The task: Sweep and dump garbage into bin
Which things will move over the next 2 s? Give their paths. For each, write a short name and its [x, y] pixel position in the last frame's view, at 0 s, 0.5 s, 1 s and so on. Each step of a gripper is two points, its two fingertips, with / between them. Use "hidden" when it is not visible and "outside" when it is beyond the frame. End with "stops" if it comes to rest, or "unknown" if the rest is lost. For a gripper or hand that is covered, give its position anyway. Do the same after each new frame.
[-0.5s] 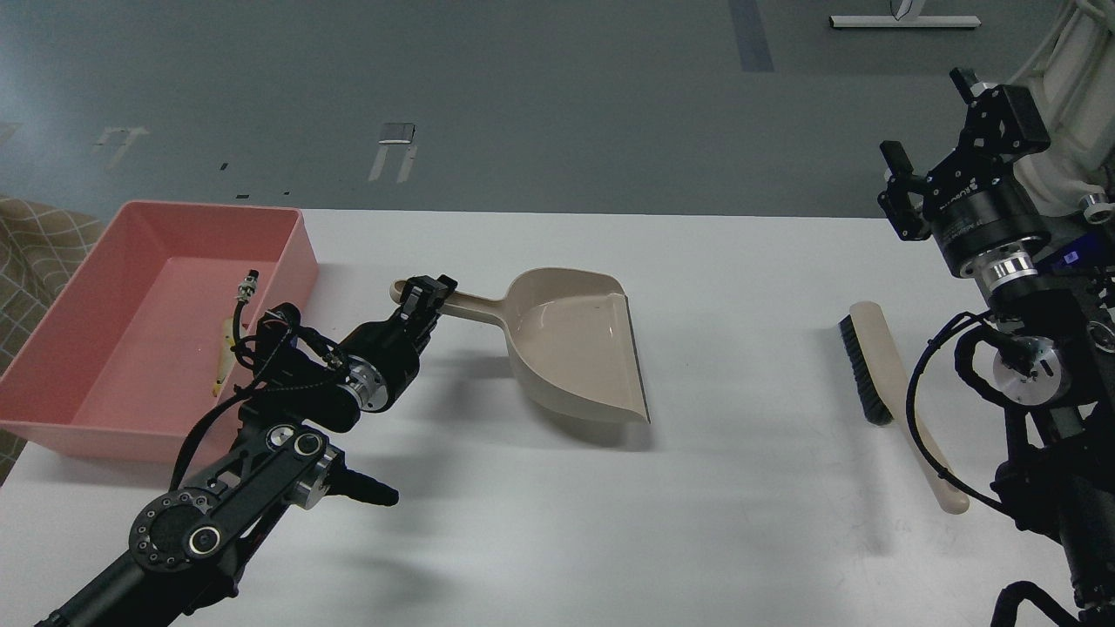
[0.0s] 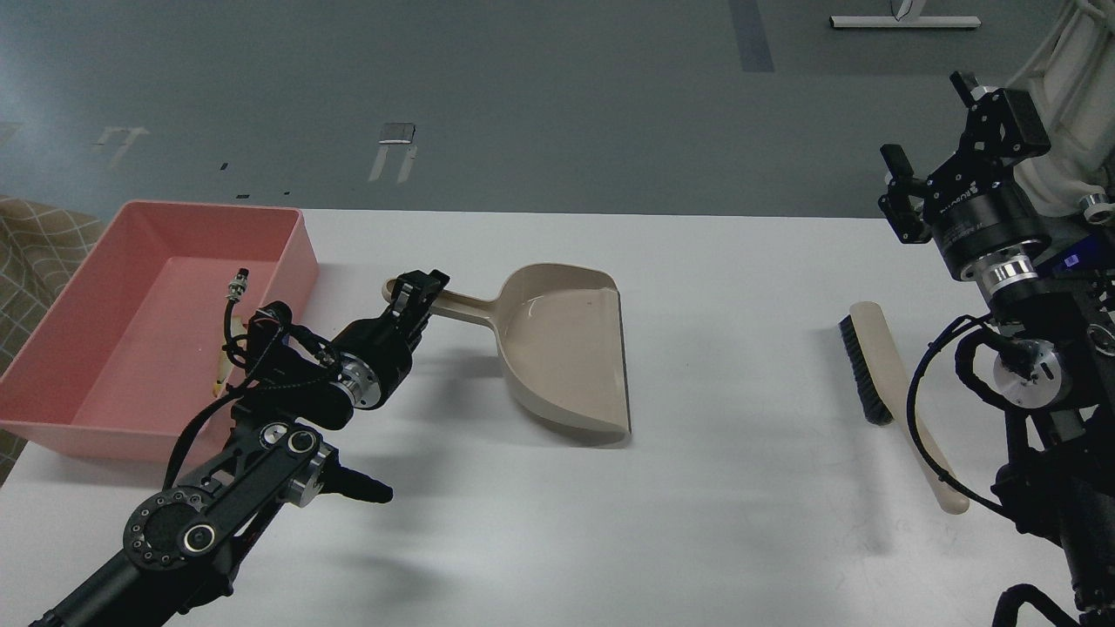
robot's left gripper: [443, 271]/[433, 302] [426, 276]/[408, 324] [355, 270]/[331, 317] [316, 147]/[308, 208] outside/[230, 80]
robot's right gripper: [962, 74]/[893, 141] [961, 76]/[892, 143] [959, 81]/[890, 147] [963, 83]/[894, 149] outside/[926, 53]

